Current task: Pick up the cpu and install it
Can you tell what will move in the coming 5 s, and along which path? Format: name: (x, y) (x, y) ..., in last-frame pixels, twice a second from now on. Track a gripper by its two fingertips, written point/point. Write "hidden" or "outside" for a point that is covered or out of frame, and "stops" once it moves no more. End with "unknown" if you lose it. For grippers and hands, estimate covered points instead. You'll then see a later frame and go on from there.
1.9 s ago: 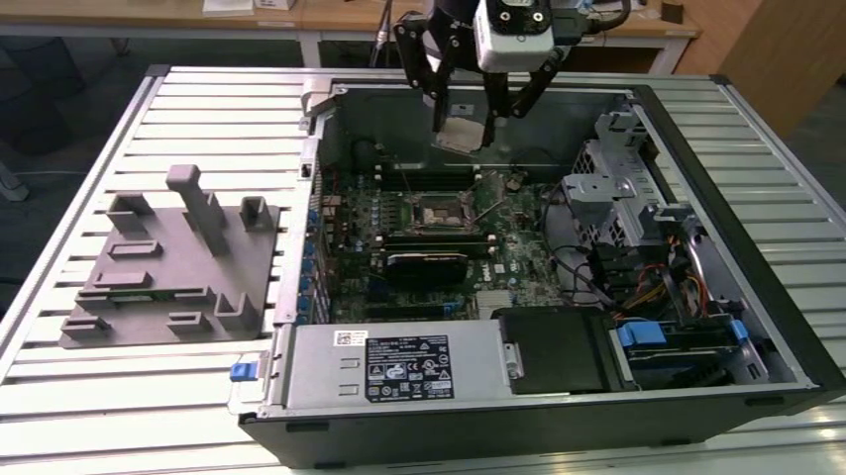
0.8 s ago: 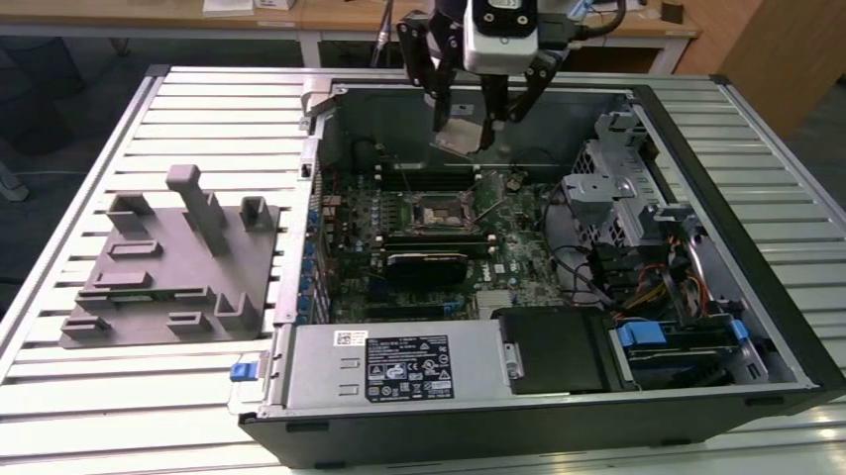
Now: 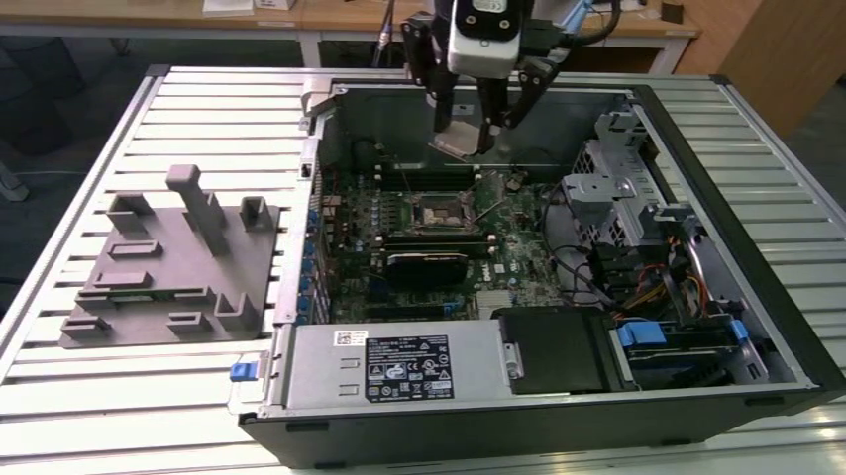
gripper: (481, 156)/(445, 139) (480, 159)/(446, 140) (478, 161)/(447, 140) (477, 164)/(448, 141) (476, 166)/(449, 142) (474, 167)/(451, 142) (473, 168)/(452, 143) stops

